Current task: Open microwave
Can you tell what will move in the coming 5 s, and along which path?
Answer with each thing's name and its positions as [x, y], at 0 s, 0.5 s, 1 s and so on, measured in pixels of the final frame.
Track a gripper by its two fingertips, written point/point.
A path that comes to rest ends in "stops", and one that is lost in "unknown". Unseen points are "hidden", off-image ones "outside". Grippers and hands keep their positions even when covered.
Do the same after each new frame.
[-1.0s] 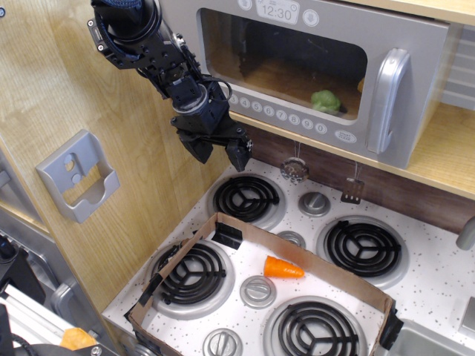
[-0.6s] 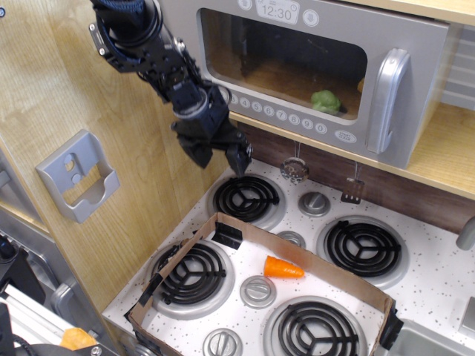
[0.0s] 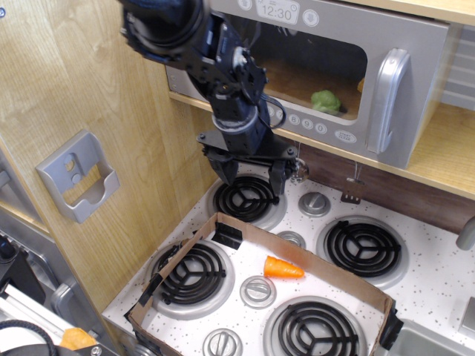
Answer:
gray microwave door: [298, 68] [298, 68] [298, 68] [298, 68] [298, 68] [298, 68] [294, 76] stops
black robot gripper: [229, 185]/[278, 195] [280, 155]/[336, 169] [330, 126]/[394, 142] [335, 124]/[398, 141] [339, 112]/[399, 129] [358, 118]/[392, 127] [351, 133]/[382, 139] [322, 204]/[375, 217] [315, 274]/[381, 293] [385, 238]/[452, 258] [440, 189]/[474, 208]

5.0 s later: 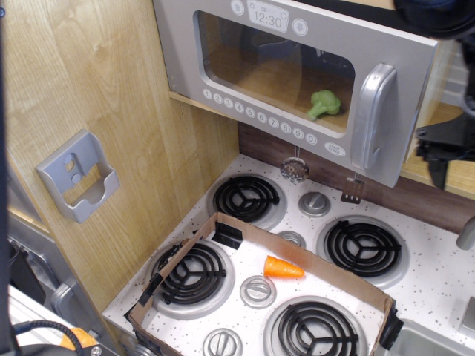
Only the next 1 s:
black robot gripper: [440, 189]/[474, 208] [467, 172]/[474, 190] [436, 172]/[474, 190]

